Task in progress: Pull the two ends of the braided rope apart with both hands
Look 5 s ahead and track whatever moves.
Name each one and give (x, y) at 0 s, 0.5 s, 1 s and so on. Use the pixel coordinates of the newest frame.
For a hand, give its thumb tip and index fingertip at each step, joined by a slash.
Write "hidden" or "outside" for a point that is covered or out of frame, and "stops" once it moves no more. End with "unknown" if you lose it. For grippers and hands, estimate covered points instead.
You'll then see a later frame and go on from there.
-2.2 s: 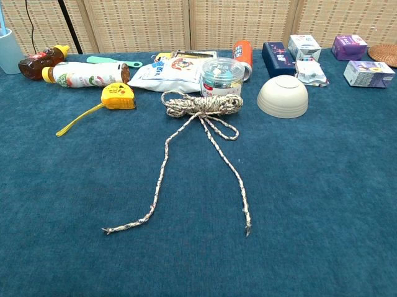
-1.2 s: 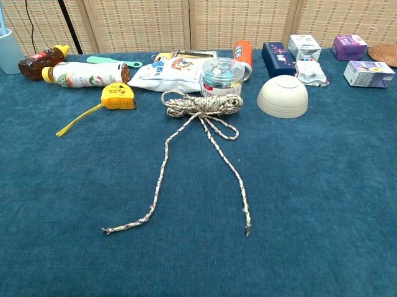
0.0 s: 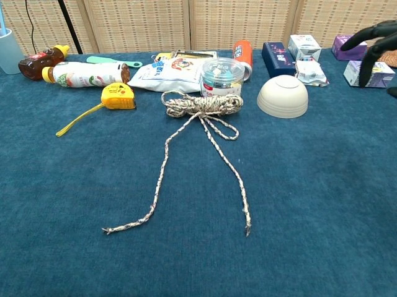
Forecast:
right robot hand: (388, 91)/(362, 86) (322, 117)/(302, 115) (286, 149)/(269, 142) (267, 175)/(253, 165) (248, 179)/(237, 170) (242, 186)/(227, 175) (244, 191)/(233, 182) (246, 195)/(238, 187) (244, 196)/(238, 192) (242, 197)/(238, 194) (240, 198)/(237, 195)

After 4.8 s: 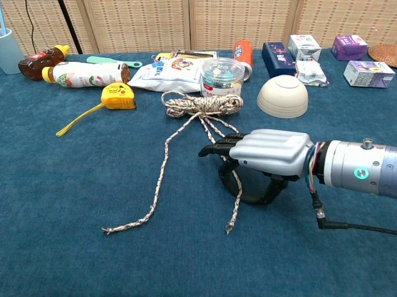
left robot hand: outside outside outside outside outside (59, 144)/(76, 128) (96, 162)/(114, 151) (130, 176)/(150, 169) (147, 185)/(165, 180) (153, 190)/(169, 185) (155, 193)/(170, 188)
right robot hand: (241, 198)/(237, 195) (240, 199)/(236, 195) (239, 199)/(235, 194) (241, 187)/(238, 183) (246, 180)/(242, 176) (252, 176)/(250, 172) (259, 175)/(256, 171) (264, 172)/(261, 168) (267, 171)/(264, 167) stops

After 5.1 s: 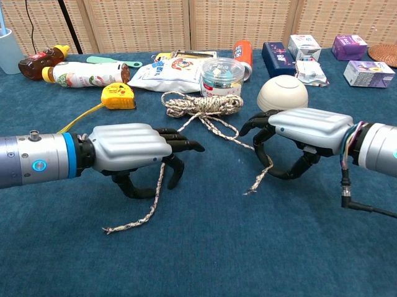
braided rope bundle: (200, 115) (200, 115) (200, 115) (200, 115) (200, 115) (200, 115) (200, 114) (197, 119) (181, 139) (163, 155) (163, 156)
left robot hand: (155, 193)/(170, 188) (159, 191)/(170, 189) (160, 189)/(169, 189) (160, 190)/(168, 190) (161, 191)/(166, 191) (156, 182)/(161, 182) (141, 158)/(146, 159) (102, 121)/(107, 121) (46, 89)/(51, 88) (17, 78)/(22, 77) outside
right robot hand: (270, 171)/(267, 166) (273, 171)/(270, 167) (273, 172)/(270, 167) (273, 172)/(271, 167) (275, 172)/(273, 167) (277, 168)/(274, 163) (280, 156)/(277, 152) (293, 134)/(291, 130) (321, 113)/(318, 108) (352, 101)/(349, 96) (381, 92)/(379, 87)

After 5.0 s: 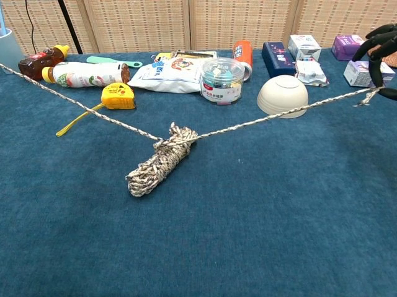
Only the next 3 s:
left robot hand: outside outside outside (35, 78)/(63, 39) (0, 71)/(5, 22) outside outside
right robot hand: (381, 92)/(379, 87) (391, 82)/(390, 76) (364, 84)/(348, 66) (340, 88)/(311, 47) (380, 80)/(373, 12) outside outside

